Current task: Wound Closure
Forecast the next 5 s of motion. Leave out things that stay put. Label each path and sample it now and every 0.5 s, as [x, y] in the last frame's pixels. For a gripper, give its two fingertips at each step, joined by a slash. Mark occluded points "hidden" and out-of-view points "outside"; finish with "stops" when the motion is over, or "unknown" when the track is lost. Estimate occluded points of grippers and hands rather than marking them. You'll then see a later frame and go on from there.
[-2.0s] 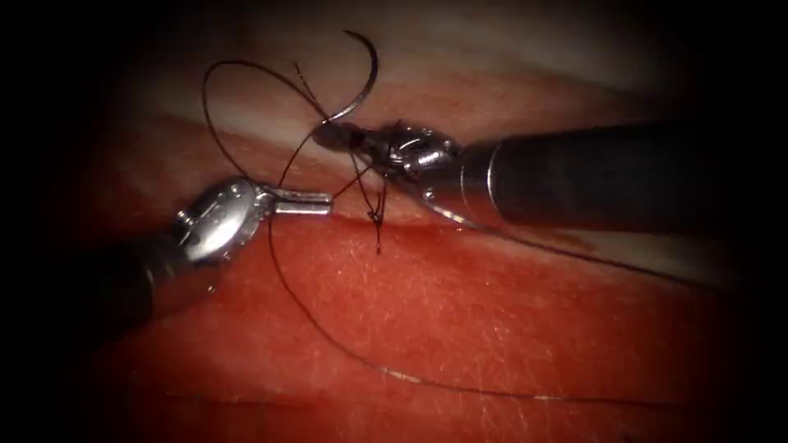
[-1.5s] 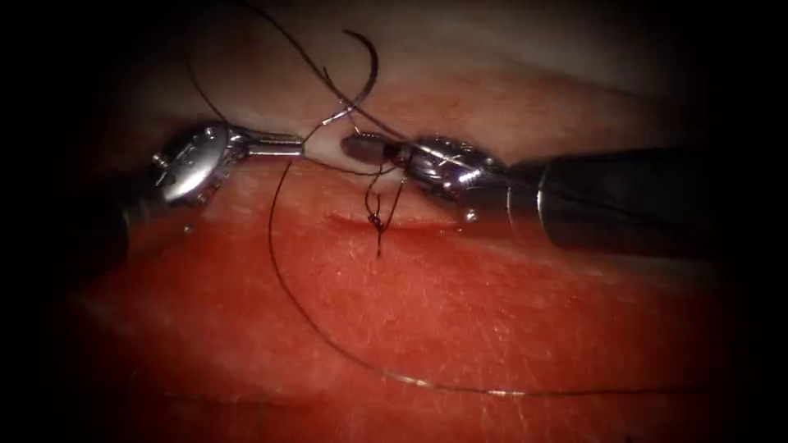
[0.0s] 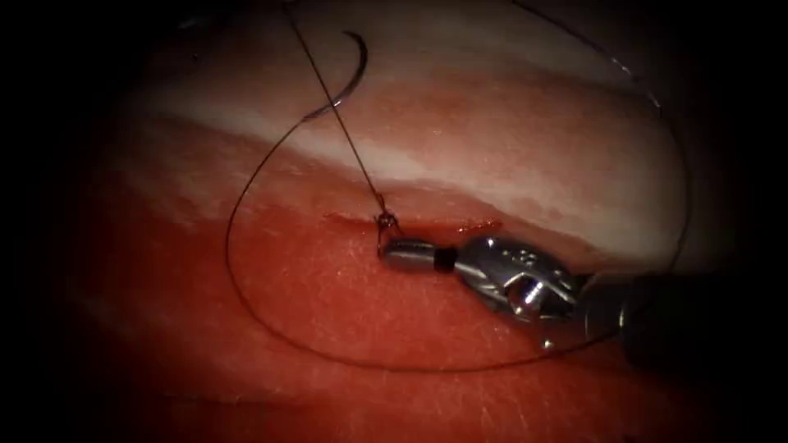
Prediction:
curved suture needle: [348, 78] [348, 78] [348, 78] [346, 78] [357, 65] [376, 57] [396, 50] [367, 55] [338, 59] [309, 64] [308, 68]
long black suture thread: [437, 209] [434, 204] [432, 198] [426, 187] [415, 150] [440, 141] [474, 141] [460, 137] [445, 133] [431, 129] [431, 135]
short black suture tail: [396, 249] [384, 245] [371, 241] [357, 241] [365, 253] [396, 266] [431, 279] [431, 287] [430, 295] [430, 303] [430, 303]
right gripper: [387, 246]/[380, 256] [380, 247]/[375, 258] [373, 247]/[369, 259] [358, 260]/[352, 271] [363, 276]/[357, 286] [383, 284]/[381, 320] [404, 289]/[409, 359] [401, 261]/[403, 324] [399, 233]/[398, 290] [396, 204]/[393, 255] [374, 186]/[367, 232]

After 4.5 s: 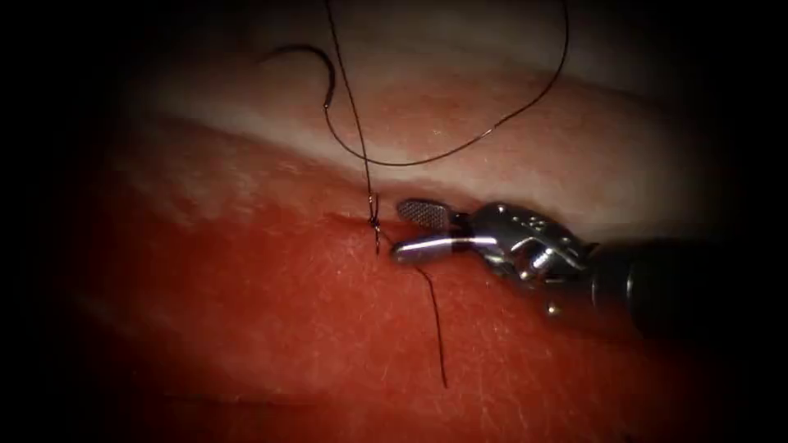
long black suture thread: [431, 129] [431, 135] [431, 136] [432, 137] [436, 134] [445, 122] [457, 109] [475, 98] [487, 100] [489, 111] [489, 111]
left gripper: outside outside outside outside outside outside outside outside [331, 22]/[328, 67] [316, 112]/[308, 186] [377, 229]/[365, 287]
right gripper: [396, 204]/[393, 255] [374, 186]/[367, 232] [352, 176]/[342, 223] [326, 172]/[316, 208] [306, 171]/[299, 184] [353, 177]/[346, 209] [421, 192]/[414, 247] [506, 236]/[502, 295] [555, 262]/[553, 323] [554, 259]/[551, 321] [560, 254]/[557, 316]

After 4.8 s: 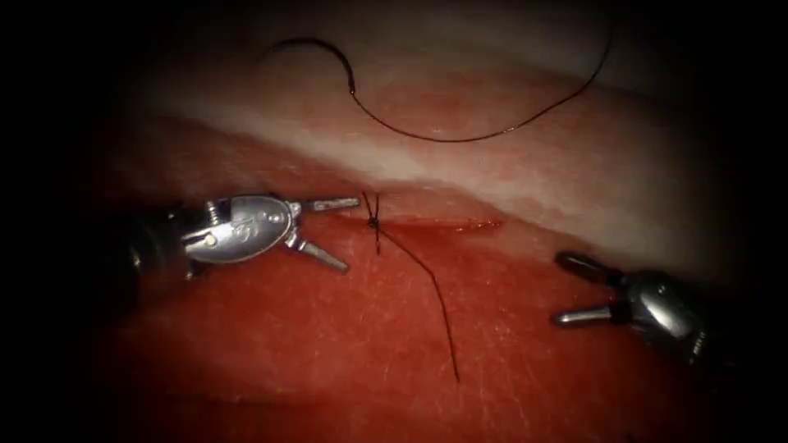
short black suture tail: [435, 300] [435, 300] [437, 303] [441, 298] [441, 299] [435, 301] [430, 293] [388, 279] [369, 282] stops
left gripper: [358, 202]/[346, 268] [406, 269]/[394, 315] [445, 320]/[433, 352] [461, 327]/[448, 368] [470, 327]/[457, 368] [477, 342]/[471, 363] [467, 336]/[465, 347] [404, 304]/[402, 317] [382, 304]/[379, 318] stops
right gripper: [557, 257]/[554, 319] [564, 250]/[561, 313] [568, 244]/[564, 308] [561, 244]/[555, 306] [558, 245]/[552, 308] [552, 245]/[546, 308] [539, 245]/[534, 309] [466, 239]/[468, 307] [397, 221]/[402, 288] [347, 209]/[352, 274] [322, 212]/[330, 275]

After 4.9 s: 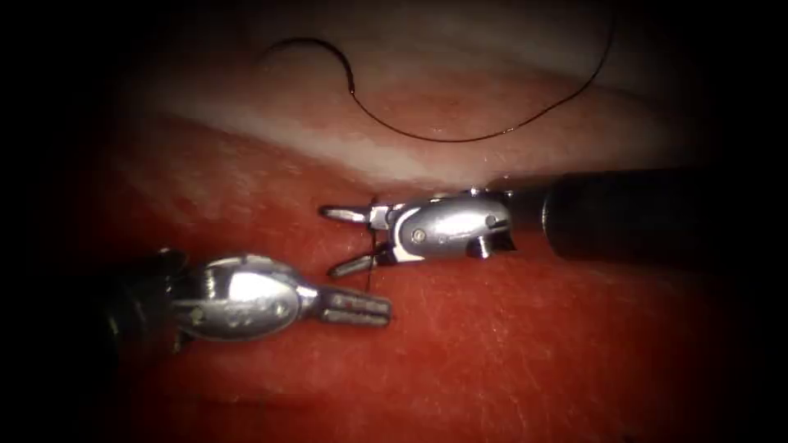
long black suture thread: [489, 111] [489, 111] [489, 111] [489, 111] [489, 111] [489, 111] [489, 111] [489, 111] [489, 111] [486, 130] [490, 151]
short black suture tail: [373, 285] [323, 270] [274, 254] [229, 225] [188, 180] [150, 137] [150, 127] stops
left gripper: [392, 306]/[389, 321] [355, 293]/[353, 308] [319, 280]/[317, 295] [272, 238]/[271, 265] [213, 163]/[212, 214] [161, 91]/[161, 166] [209, 74]/[209, 138] [251, 40]/[255, 97] [273, 14]/[280, 67] [289, 31]/[291, 61] [305, 46]/[302, 55]
right gripper: [320, 210]/[329, 273] [333, 225]/[341, 289] [345, 241]/[353, 305] [381, 251]/[386, 317] [442, 257]/[443, 324] [499, 262]/[496, 330] [501, 265]/[498, 333] [502, 262]/[495, 333] [496, 260]/[487, 332] [490, 263]/[480, 333] [486, 259]/[475, 331]

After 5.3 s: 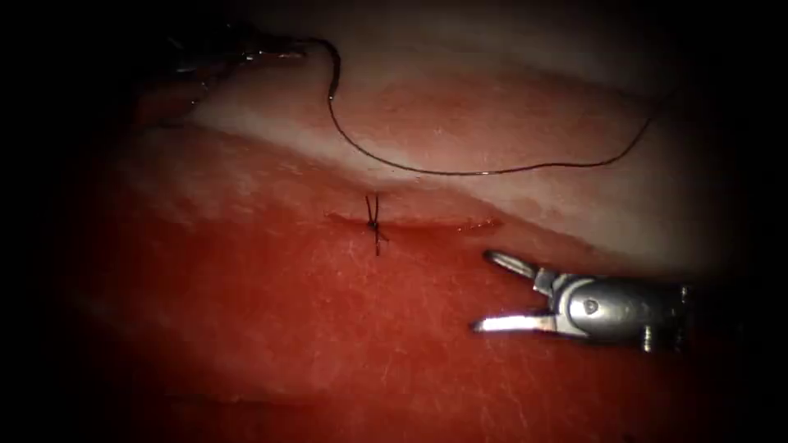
curved suture needle: [316, 58] [336, 74] [341, 109] [345, 144] [346, 164] [351, 163] [357, 160] [408, 173] [466, 191] [477, 189] [474, 182]
long black suture thread: [497, 150] [499, 79] [466, 69] [433, 59] [417, 55] [424, 54] [445, 52] [486, 64] [517, 66] stops
left gripper: [307, 44]/[304, 55] [335, 85]/[334, 94] [346, 119]/[345, 128] [357, 154]/[357, 162] [364, 175]/[364, 182] [368, 176]/[368, 183] [361, 171]/[364, 195] [322, 138]/[332, 220] [319, 126]/[333, 239] [370, 188]/[377, 251] [421, 252]/[420, 262]
right gripper: [485, 253]/[473, 326] [481, 175]/[463, 245] [439, 140]/[415, 209] [397, 105]/[367, 173] [371, 84]/[337, 150] [359, 93]/[336, 131] [359, 96]/[343, 120] [396, 116]/[385, 140] [446, 132]/[440, 155] [455, 133]/[451, 154] [451, 130]/[448, 151]

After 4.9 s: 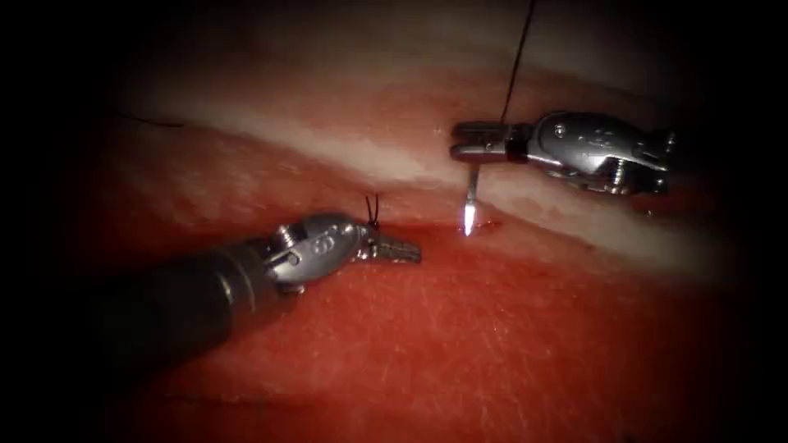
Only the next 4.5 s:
curved suture needle: [477, 183] [463, 175] [450, 167] [439, 166] [435, 195] [431, 224] [430, 242] [430, 254] [443, 221] [434, 201]
long black suture thread: [520, 62] [526, 84] [532, 105] [537, 133] [539, 184] [541, 236] [545, 259] [551, 264] [569, 224] [536, 150]
left gripper: [420, 250]/[419, 260] [426, 260]/[425, 272] [432, 271]/[431, 285] [436, 279]/[435, 295] [432, 279]/[431, 296] [428, 278]/[428, 296] [427, 278]/[426, 296] [428, 277]/[426, 295] [428, 272]/[427, 290] [428, 269]/[425, 285]
right gripper: [453, 130]/[451, 151] [440, 127]/[437, 149] [428, 124]/[424, 146] [416, 127]/[412, 149] [410, 155]/[406, 176] [404, 182]/[399, 202] [401, 202]/[397, 222] [401, 217]/[399, 237] [422, 192]/[417, 213] [408, 173]/[404, 195]

